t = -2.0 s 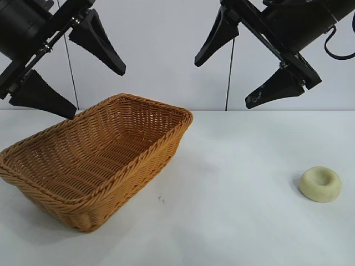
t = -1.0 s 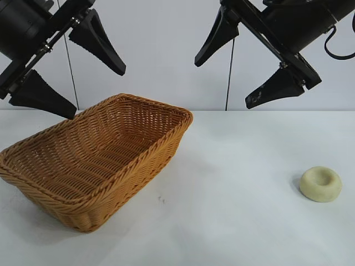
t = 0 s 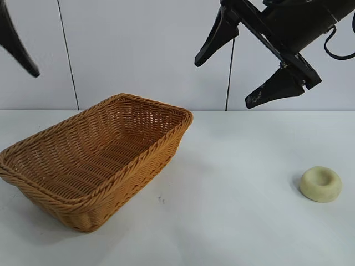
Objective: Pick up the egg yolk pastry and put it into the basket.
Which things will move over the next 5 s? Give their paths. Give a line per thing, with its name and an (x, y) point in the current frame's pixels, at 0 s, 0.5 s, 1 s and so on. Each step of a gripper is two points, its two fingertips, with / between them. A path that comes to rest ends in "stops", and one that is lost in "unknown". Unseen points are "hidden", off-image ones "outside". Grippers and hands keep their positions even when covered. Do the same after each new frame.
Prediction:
wicker basket: (97, 160) (97, 160) (97, 160) (97, 160) (97, 160) (102, 160) (128, 154) (137, 120) (144, 143) (148, 159) (150, 169)
robot's left gripper: outside/(27, 81) outside/(26, 115) (8, 190)/(52, 154) (15, 205)/(56, 171) (20, 229)/(60, 198) (41, 217)/(50, 209) (60, 191)/(66, 186) (62, 139)/(69, 136) (70, 145)/(76, 143) (80, 161)/(86, 160) (81, 178)/(86, 177)

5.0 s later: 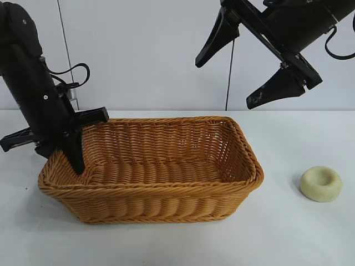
robot's left gripper: (81, 178)/(86, 177) (64, 185)/(100, 174) (56, 112)/(93, 104) (11, 73)/(49, 76) outside/(4, 80) outside outside stops
robot's right gripper: (209, 79)/(241, 105) (209, 79)/(241, 105) (209, 79)/(241, 105) (209, 80)/(241, 105) (209, 80)/(241, 105) (209, 80)/(241, 105) (209, 80)/(241, 105) (209, 80)/(241, 105) (232, 103)/(268, 119) (296, 101)/(338, 103) (319, 105)/outside

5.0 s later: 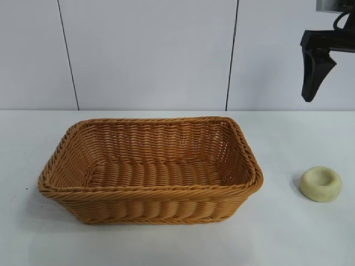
pale yellow egg yolk pastry: (321, 184) (321, 184) (321, 184) (322, 179) (330, 101) (306, 72) (216, 83) (166, 126) (158, 169) (160, 174) (160, 175)
robot's right gripper: (319, 105)/outside (303, 163)/(343, 166) (297, 191)/(332, 194) (316, 189)/(318, 189) (324, 109)/(326, 109) (305, 77)/(307, 77) (209, 87)/(210, 87) (158, 127)/(159, 127) (152, 171)/(155, 170) (139, 167)/(175, 161) (129, 95)/(166, 91)

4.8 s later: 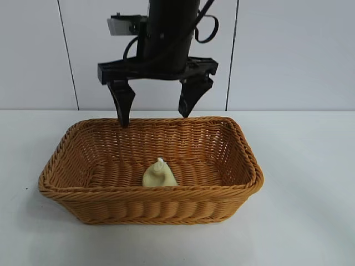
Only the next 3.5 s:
robot's right gripper: (135, 125)/(172, 119) (138, 87)/(174, 83) (225, 72)/(258, 70) (283, 68)/(318, 68) (304, 82)/(341, 81) outside outside outside

